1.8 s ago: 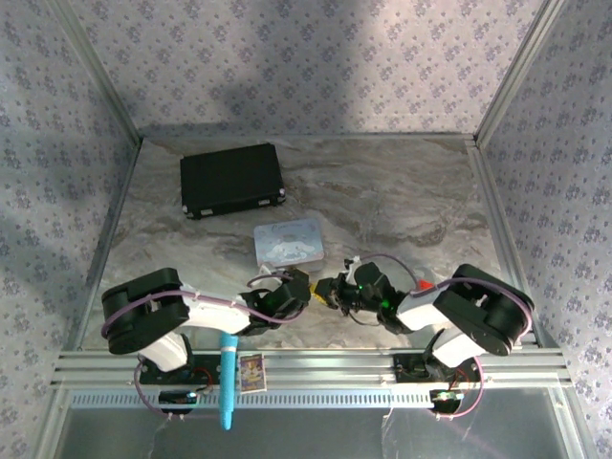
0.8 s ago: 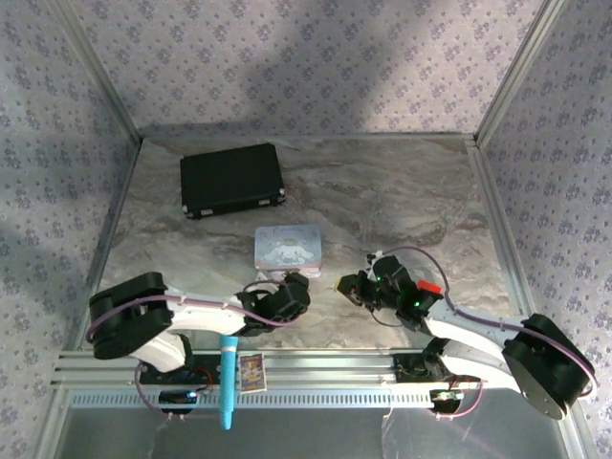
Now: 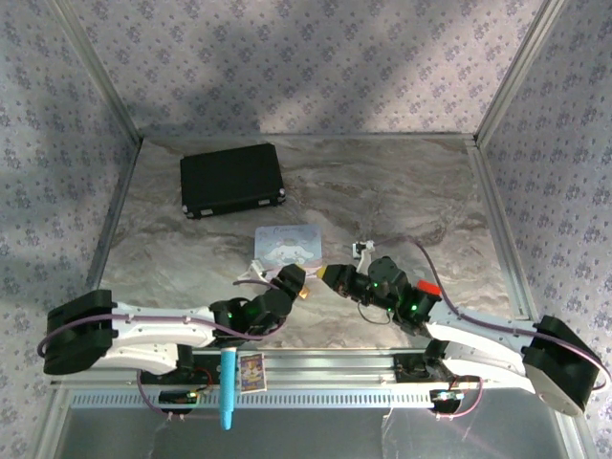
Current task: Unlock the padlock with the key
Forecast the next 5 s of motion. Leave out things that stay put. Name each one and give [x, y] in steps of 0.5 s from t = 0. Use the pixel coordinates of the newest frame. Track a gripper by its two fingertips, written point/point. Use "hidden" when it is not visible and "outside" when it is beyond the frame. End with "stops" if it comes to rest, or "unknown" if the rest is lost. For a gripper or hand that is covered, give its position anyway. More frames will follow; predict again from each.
small silver key: hidden hidden [303, 269] [305, 267] [309, 265] [309, 265] [309, 266] [326, 272] [333, 274] stops
robot's left gripper: [294, 279]/[301, 268] [304, 271]/[305, 269] [298, 265]/[298, 265] [301, 258]/[301, 258] [308, 257]/[308, 257] [307, 256]/[307, 256] [280, 257]/[296, 250] [273, 292]/[294, 282] [286, 284]/[306, 276] [286, 287]/[300, 282] [290, 286]/[298, 283]
robot's right gripper: [320, 272]/[320, 272] [313, 272]/[313, 272] [323, 258]/[331, 264] [313, 267]/[318, 264] [308, 270]/[310, 267] [309, 268]/[309, 268] [314, 271]/[314, 271] [331, 277]/[331, 277] [337, 280]/[338, 280] stops

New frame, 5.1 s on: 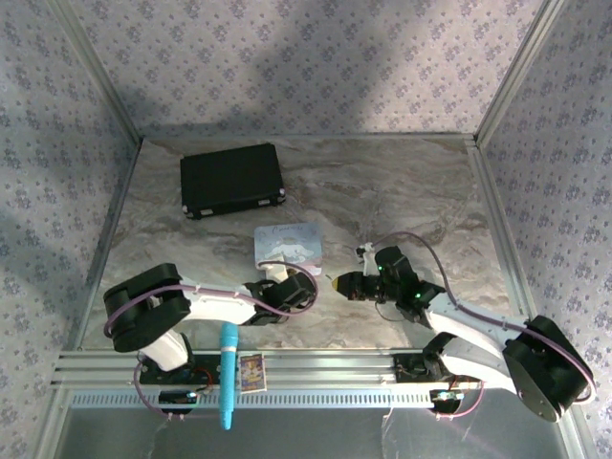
small silver key: [330, 278] [323, 282] [314, 293] [310, 296] [313, 297] [313, 297] [312, 297] [311, 297] [309, 296] stops
robot's right gripper: [334, 284]/[334, 284] [328, 288]/[328, 288] [315, 297]/[315, 297] [311, 298]/[311, 298] [314, 301]/[314, 302] [314, 301]/[314, 301] [314, 302]/[314, 302] [314, 300]/[314, 300] [312, 298]/[312, 299] [310, 295]/[310, 296] [312, 293]/[313, 293]

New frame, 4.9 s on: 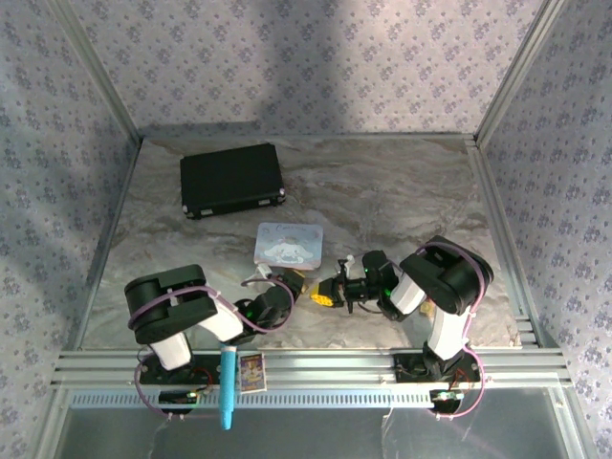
light blue cartoon tin box: [289, 247] [291, 246] [292, 246] [294, 246] [295, 246] [299, 248] [302, 253] stops
small brass padlock: [302, 287] [303, 287] [305, 287] [308, 287] [310, 287] [314, 290] stops
small silver key: [310, 292] [311, 291] [312, 290] [314, 289] [316, 288] [318, 295] stops
robot's left gripper: [300, 277]/[301, 275] [302, 277]/[303, 275] [305, 278]/[306, 276] [306, 277]/[307, 275] [308, 277]/[309, 275] [313, 281]/[314, 280] stops
robot's right gripper: [312, 294]/[312, 294] [314, 293]/[314, 293] [316, 292]/[316, 292] [316, 289]/[316, 289] [319, 288]/[319, 288] [322, 280]/[322, 280] [335, 280]/[337, 282] [327, 301]/[328, 301] [322, 301]/[322, 301] stops

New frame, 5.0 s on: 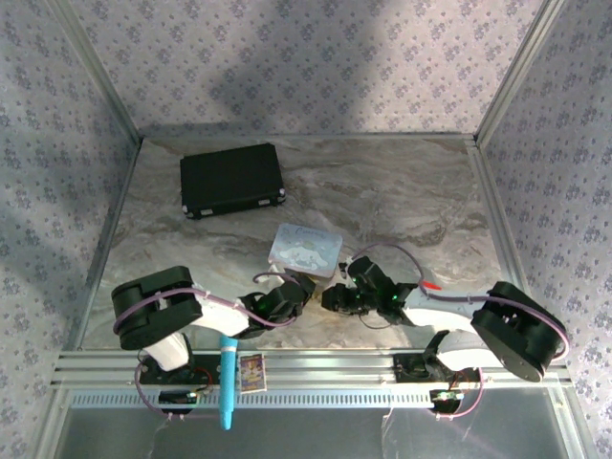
light blue cartoon tin box: [305, 252] [306, 251] [310, 244] [312, 240] [310, 238] [304, 236] [308, 240] [318, 244] stops
small brass padlock: [317, 294] [318, 292] [321, 284] [325, 280] [321, 276] [318, 274] [320, 279] [324, 284] [323, 286] stops
small silver key: [319, 299] [321, 297] [327, 289] [331, 283] [328, 280] [324, 277] [324, 284] [326, 290] stops
robot's left gripper: [311, 285]/[313, 282] [311, 283]/[312, 281] [318, 275]/[319, 272] [324, 271]/[325, 268] [318, 267]/[319, 265] [316, 264]/[316, 262] [320, 273]/[320, 271] [323, 279]/[324, 276] stops
robot's right gripper: [320, 301]/[324, 302] [321, 298]/[324, 300] [328, 288]/[333, 292] [330, 283]/[331, 285] [325, 279]/[325, 279] [323, 276]/[323, 276] [326, 283]/[335, 285] [334, 279]/[345, 277] [326, 293]/[335, 285] [325, 302]/[332, 293] [326, 298]/[330, 294]

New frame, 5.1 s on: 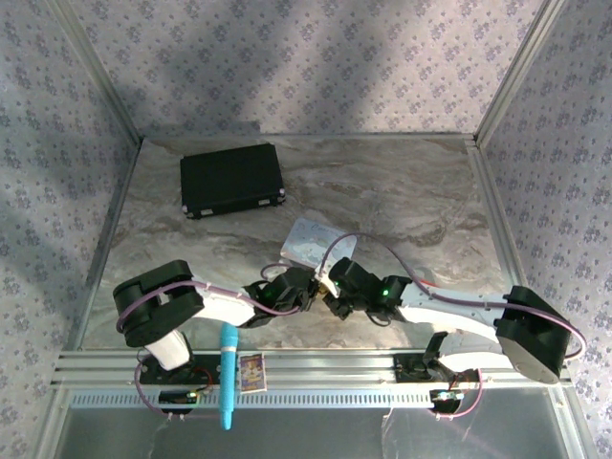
light blue cartoon tin box: [318, 247] [318, 245] [318, 246] [318, 247] [318, 245] [319, 246] [311, 252] [309, 252] stops
small brass padlock: [321, 289] [321, 288] [322, 288] [322, 288] [323, 290] [317, 295] [302, 300] hidden hidden hidden hidden
small silver key: [324, 295] [326, 293] [327, 292] [328, 291] [327, 295] [321, 301] [303, 306] hidden hidden hidden hidden
robot's left gripper: [322, 282]/[323, 280] [322, 281]/[323, 278] [322, 281]/[323, 278] [323, 280]/[324, 278] [324, 285]/[325, 282] [316, 286]/[319, 285] [298, 290]/[304, 289] [289, 298]/[294, 298] [284, 294]/[288, 295] [285, 296]/[292, 298] [286, 297]/[298, 301]
robot's right gripper: [327, 296]/[329, 294] [327, 294]/[327, 294] [329, 292]/[329, 292] [328, 289]/[331, 289] [334, 279]/[339, 280] [341, 267]/[352, 268] [338, 259]/[352, 260] stops

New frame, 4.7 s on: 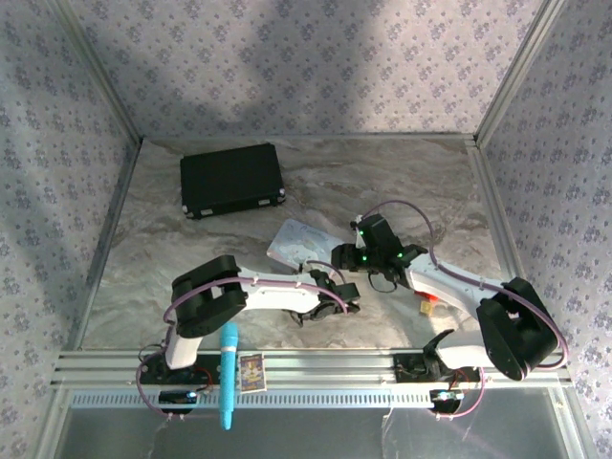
light blue cartoon tin box: [306, 251] [306, 251] [306, 252] [305, 251] [304, 247] [303, 243] [303, 242] [303, 242] [306, 241] [314, 239] [322, 238]
small brass padlock: hidden hidden hidden [296, 297] [296, 294] [296, 291] hidden hidden hidden hidden [335, 285]
small silver key: hidden hidden hidden [294, 305] [293, 303] [293, 300] [292, 300] hidden hidden hidden [332, 294]
robot's left gripper: [287, 297]/[295, 299] [284, 295]/[302, 301] [269, 279]/[304, 281] [245, 273]/[275, 262] [245, 272]/[273, 261] [245, 275]/[273, 263] [244, 275]/[273, 263] [242, 278]/[271, 265] [241, 278]/[270, 266] [240, 257]/[275, 258] [290, 239]/[312, 266]
robot's right gripper: [335, 257]/[349, 258] [337, 255]/[351, 256] [329, 241]/[358, 240] [307, 273]/[330, 266] [287, 285]/[310, 278] [301, 274]/[324, 270] [292, 289]/[313, 284] [291, 290]/[307, 286] [302, 289]/[309, 288] [313, 289]/[316, 289] [325, 284]/[327, 284]

